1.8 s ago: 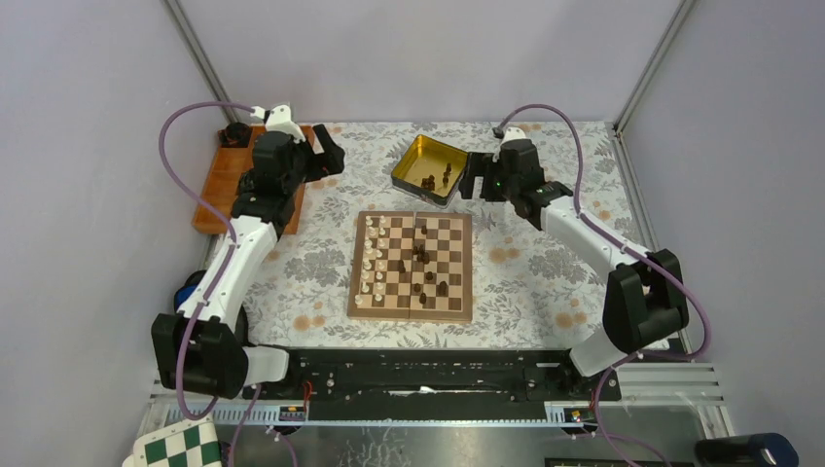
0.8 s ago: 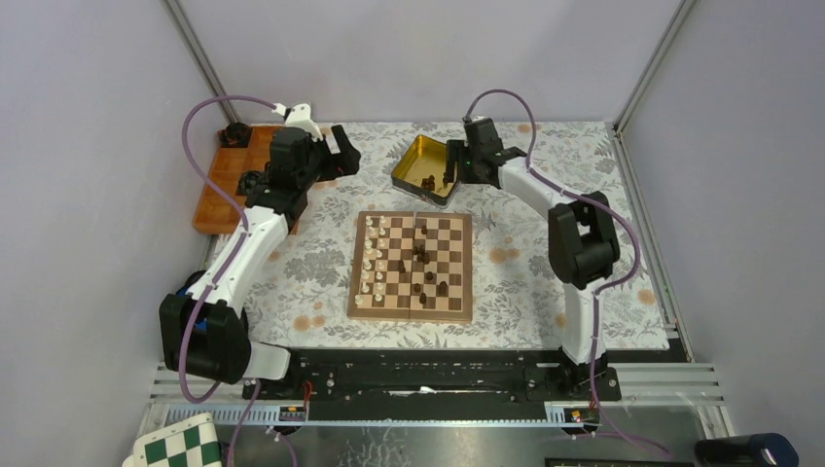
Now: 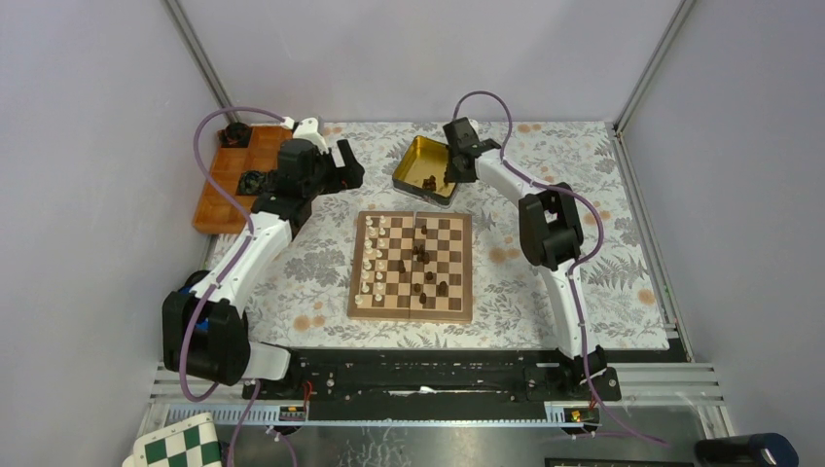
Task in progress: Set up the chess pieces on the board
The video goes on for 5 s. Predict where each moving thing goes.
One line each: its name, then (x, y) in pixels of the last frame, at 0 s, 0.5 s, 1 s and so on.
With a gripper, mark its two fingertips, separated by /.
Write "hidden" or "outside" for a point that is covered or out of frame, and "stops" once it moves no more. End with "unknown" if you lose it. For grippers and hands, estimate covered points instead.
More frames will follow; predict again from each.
gold square tin: (428, 170) (453, 171) (478, 172) (500, 179) (518, 189) (525, 191) stops
robot's left gripper: (329, 173)/(362, 168) (329, 174)/(362, 169) (330, 181)/(362, 175) (328, 193)/(360, 188) (326, 223)/(357, 216) (326, 243)/(357, 233) (331, 260)/(357, 243) (338, 269)/(349, 259) (347, 268)/(348, 267) (352, 264)/(352, 264) (352, 259)/(352, 259)
robot's right gripper: (456, 180)/(461, 180) (476, 170)/(476, 170) (523, 165)/(523, 165) (536, 187)/(536, 187) (555, 200)/(555, 200) (557, 197)/(570, 201) (525, 180)/(533, 181) (498, 249)/(498, 249) (483, 256)/(483, 256) (474, 255)/(474, 255) (472, 247)/(472, 247)

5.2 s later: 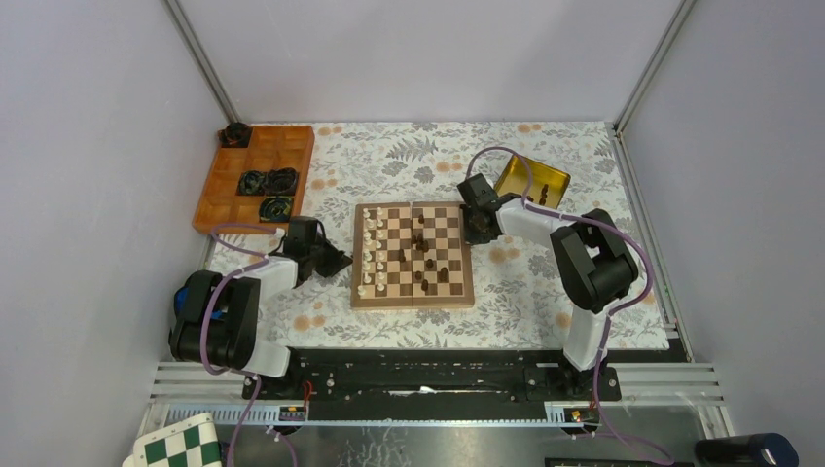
dark chess pawn: (421, 219) (421, 219) (421, 219) (421, 219) (421, 219) (422, 219) (425, 216) (429, 213) (434, 212) (438, 212) (441, 212)
robot's left gripper: (351, 258)/(351, 258) (339, 250)/(347, 240) (323, 234)/(342, 214) stops
robot's right gripper: (470, 242)/(470, 242) (472, 235)/(476, 235) (452, 203)/(461, 202) (424, 206)/(436, 203) (418, 215)/(431, 211) (416, 219)/(426, 215) (425, 213)/(425, 213) (434, 208)/(434, 208) (438, 207)/(438, 207) (438, 209)/(445, 207) (437, 202)/(447, 198)

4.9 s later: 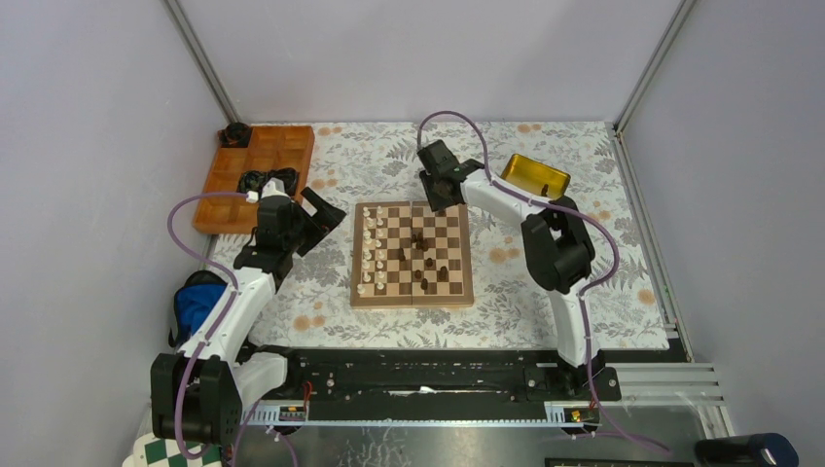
dark chess piece: (424, 245) (424, 245) (424, 245) (424, 245) (424, 245) (424, 245) (424, 245) (424, 245) (427, 242) (441, 233) (453, 226)
robot's right gripper: (437, 205)/(447, 202) (435, 207)/(444, 203) (432, 251)/(441, 246) (423, 249)/(432, 244) (418, 243)/(426, 238) (419, 243)/(427, 238) (422, 241)/(428, 238) (424, 241)/(426, 240) (426, 240)/(428, 238) (441, 228)/(444, 227) (453, 221)/(455, 221)

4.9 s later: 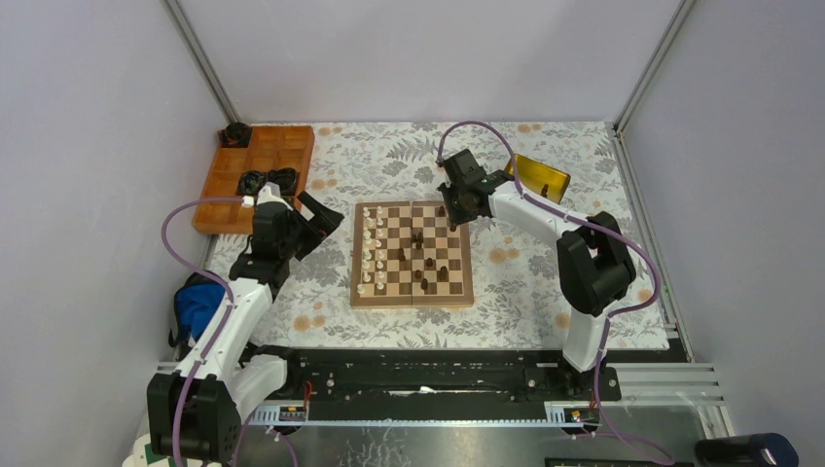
robot's right gripper: (453, 221)/(455, 221) (453, 224)/(456, 224) (452, 224)/(458, 222) (448, 217)/(456, 214) (428, 224)/(436, 221) (419, 228)/(429, 223) (418, 231)/(428, 227) (418, 233)/(427, 228) (417, 233)/(423, 230) stops

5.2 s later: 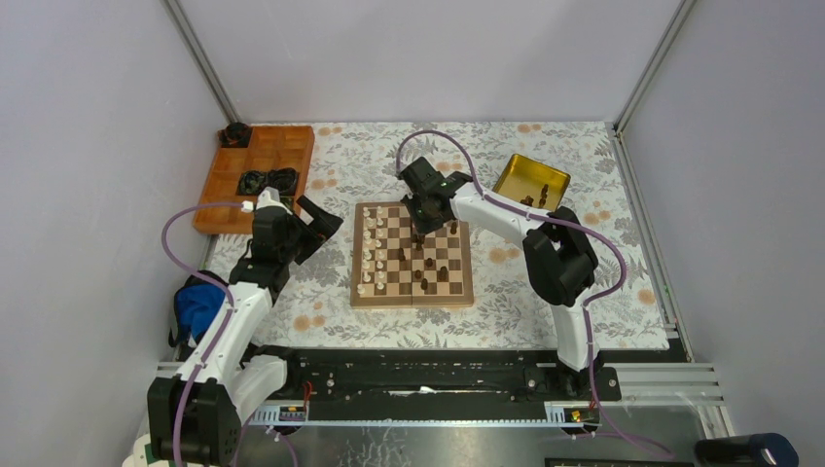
dark chess piece: (416, 237) (424, 219) (454, 203) (455, 208) (455, 217) stops
robot's right gripper: (421, 234)/(422, 233) (425, 214)/(427, 214) (455, 197)/(457, 196) (456, 205)/(458, 205) (454, 213)/(455, 213) (453, 215)/(454, 215) (452, 215)/(454, 214) (448, 214)/(455, 212) (440, 206)/(448, 203) (419, 233)/(427, 229) (416, 239)/(424, 234)

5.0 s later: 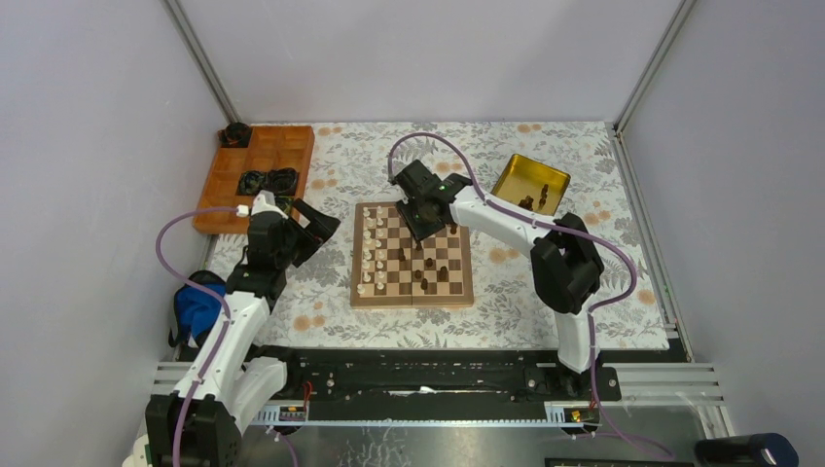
dark chess pawn: (419, 246) (419, 246) (419, 246) (419, 245) (424, 233) (439, 219) stops
robot's right gripper: (416, 240)/(424, 235) (416, 247)/(424, 242) (416, 249)/(423, 245) (418, 246)/(421, 244) (424, 232)/(427, 230) (437, 218)/(441, 216) stops

